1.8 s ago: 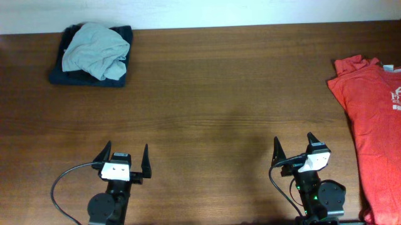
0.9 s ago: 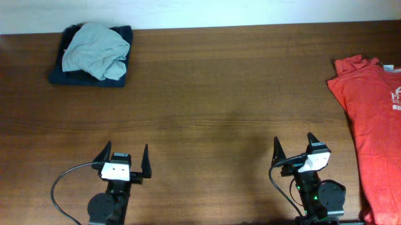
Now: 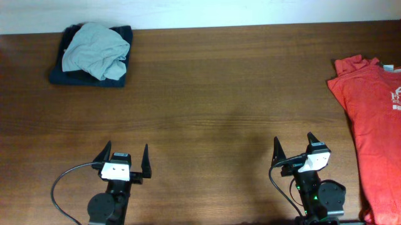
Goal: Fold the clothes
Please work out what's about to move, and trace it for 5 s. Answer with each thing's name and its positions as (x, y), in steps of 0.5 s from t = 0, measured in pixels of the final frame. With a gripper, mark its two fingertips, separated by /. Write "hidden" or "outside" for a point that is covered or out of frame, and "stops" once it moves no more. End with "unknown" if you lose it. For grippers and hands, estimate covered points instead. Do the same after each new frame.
robot's right gripper: (276, 138)/(308, 134) (276, 138)/(308, 134) (276, 138)/(308, 134) (276, 138)/(308, 134) (276, 138)/(308, 134) (279, 137)/(311, 135) (313, 111)/(354, 115) (307, 58)/(346, 65) (335, 47)/(369, 63) (341, 68)/(362, 81) (336, 71)/(345, 80)

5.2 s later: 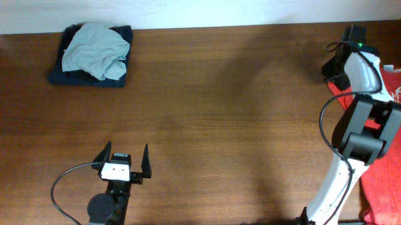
orange-red FRAM T-shirt: (378, 131) (378, 131) (378, 130) (378, 129) (357, 122) (299, 118) (284, 117) (281, 117) (281, 117) (281, 117) (286, 122)
red McKinney Soccer T-shirt: hidden hidden hidden hidden hidden (373, 131) (366, 128) (365, 128) (365, 128) (365, 128) (373, 128)
robot's right gripper: (330, 77)/(340, 85) (326, 80)/(336, 91) (334, 86)/(334, 86) (370, 56)/(371, 56) (309, 33)/(309, 33) (182, 75)/(182, 75) (174, 89)/(175, 89) (214, 63)/(242, 55) (339, 91)/(340, 92) (344, 120)/(344, 120) (378, 135)/(378, 135)

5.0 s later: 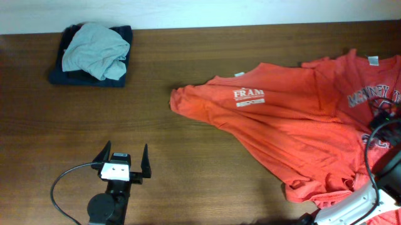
orange-red FRAM T-shirt: (286, 122) (293, 123) (293, 123) (293, 123) (293, 123) (293, 123) (293, 123) (293, 123) (271, 123) (250, 123) (240, 123)
red McKinney Soccer T-shirt: (373, 128) (377, 130) (377, 130) (377, 130) (377, 130) (377, 130) (377, 130) (377, 130) (367, 129) (358, 128) (354, 129)
robot's left gripper: (109, 142)/(144, 145) (109, 142)/(143, 144) (115, 118)/(151, 127) (154, 69)/(179, 76) (170, 82)/(184, 97) (173, 88)/(185, 104) (178, 84)/(191, 102) (188, 93)/(188, 94) (168, 89)/(168, 89) (122, 100)/(122, 100) (110, 93)/(110, 93)
robot's right gripper: (378, 135)/(378, 135) (379, 127)/(379, 128) (391, 102)/(391, 102) (376, 100)/(376, 100) (378, 102)/(379, 102) (380, 103)/(380, 103) (381, 104)/(382, 104) (382, 104)/(382, 104) (382, 104)/(382, 104) (382, 109)/(382, 109) (346, 141)/(346, 141)

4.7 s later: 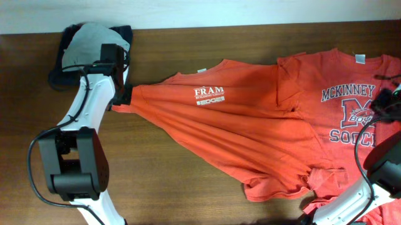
orange-red FRAM T-shirt: (241, 123) (239, 123) (238, 123) (236, 123) (236, 123) (235, 123) stops
red McKinney Soccer T-shirt: (354, 128) (354, 129) (354, 129) (355, 130) (357, 132) (360, 133) (361, 133) (361, 133) (364, 132) (368, 129) (370, 128)
robot's left gripper: (114, 100)/(114, 100) (114, 80)/(114, 80) (114, 80)/(114, 80) (113, 80)/(113, 80) (113, 80)/(113, 80) (113, 80)/(113, 80) (101, 82)/(124, 81) (97, 79)/(127, 78) stops
robot's right gripper: (372, 121)/(372, 121) (330, 139)/(330, 139) (302, 116)/(302, 116) (295, 108)/(295, 108) (299, 113)/(299, 113) (368, 110)/(368, 110) (370, 93)/(382, 99) (343, 129)/(353, 137) (330, 157)/(330, 157) (371, 142)/(371, 142) (392, 115)/outside

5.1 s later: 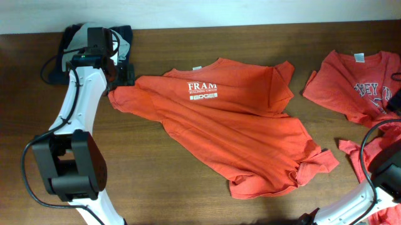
orange-red FRAM T-shirt: (232, 123) (232, 123) (232, 123) (232, 123) (232, 123) (232, 123) (232, 123) (232, 123) (231, 127) (229, 132) (229, 132)
red McKinney Soccer T-shirt: (370, 128) (370, 128) (375, 131) (377, 135) stops
robot's left gripper: (97, 79)/(127, 78) (97, 79)/(127, 78) (97, 79)/(127, 78) (97, 79)/(127, 78) (97, 79)/(127, 78) (123, 62)/(148, 62) (183, 66)/(190, 70) (174, 88)/(179, 91) (165, 127)/(167, 128) (178, 135)/(179, 135) (198, 63)/(198, 63)
robot's right gripper: (386, 112)/(398, 120) (324, 77)/(329, 78) (335, 85)/(337, 86) (367, 65)/(382, 71) (317, 62)/(331, 67) (291, 64)/(296, 65) (275, 63)/(303, 67) stops

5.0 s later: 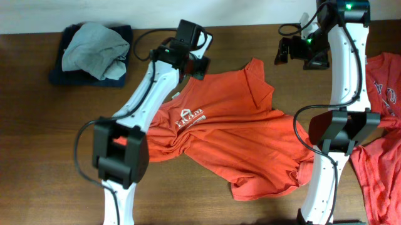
orange-red FRAM T-shirt: (229, 132) (229, 132) (227, 129) (210, 120) (204, 117) stops
robot's left gripper: (198, 63)/(198, 63) (199, 82)/(199, 82) (194, 76)/(194, 76) (144, 67)/(144, 67) (152, 37)/(155, 38) (133, 39)/(162, 41) stops
robot's right gripper: (275, 63)/(303, 67) (275, 63)/(303, 67) (275, 63)/(303, 67) (275, 63)/(303, 67) (275, 63)/(303, 67) (290, 67)/(313, 75) (300, 106)/(320, 115) (299, 119)/(322, 128) (321, 130)/(350, 141) (293, 94)/(293, 94) (291, 116)/(291, 116)

